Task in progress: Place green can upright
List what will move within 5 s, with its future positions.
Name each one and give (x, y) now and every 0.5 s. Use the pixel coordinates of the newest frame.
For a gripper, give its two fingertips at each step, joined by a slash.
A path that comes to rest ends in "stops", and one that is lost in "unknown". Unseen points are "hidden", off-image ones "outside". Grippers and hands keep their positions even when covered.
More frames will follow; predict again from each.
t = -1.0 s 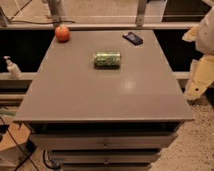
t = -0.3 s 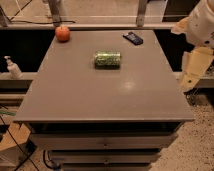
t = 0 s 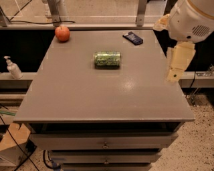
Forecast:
robot gripper: (171, 82)/(154, 28) (150, 79)/(132, 27) (143, 79)/(126, 29) (130, 75)/(115, 28) (116, 70)/(105, 28) (108, 69)/(100, 30) (104, 71)/(98, 35) (102, 73)/(97, 41) (102, 76)/(98, 47) (102, 72)/(99, 56) (102, 67)/(100, 52)

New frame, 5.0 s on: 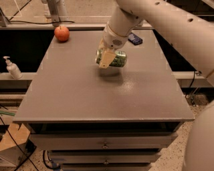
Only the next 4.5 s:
green can: (111, 58) (113, 50) (116, 46) (119, 47) (120, 50) (121, 55) (120, 57) (121, 58) (121, 60) (121, 64)
robot gripper: (102, 67)/(100, 52) (103, 58)/(99, 44) (106, 52)/(103, 37) (109, 49)/(107, 35) (111, 51)/(111, 37) (113, 54)/(113, 42) (113, 55)/(114, 44) (113, 55)/(117, 43) (114, 55)/(119, 43) (114, 63)/(124, 39)

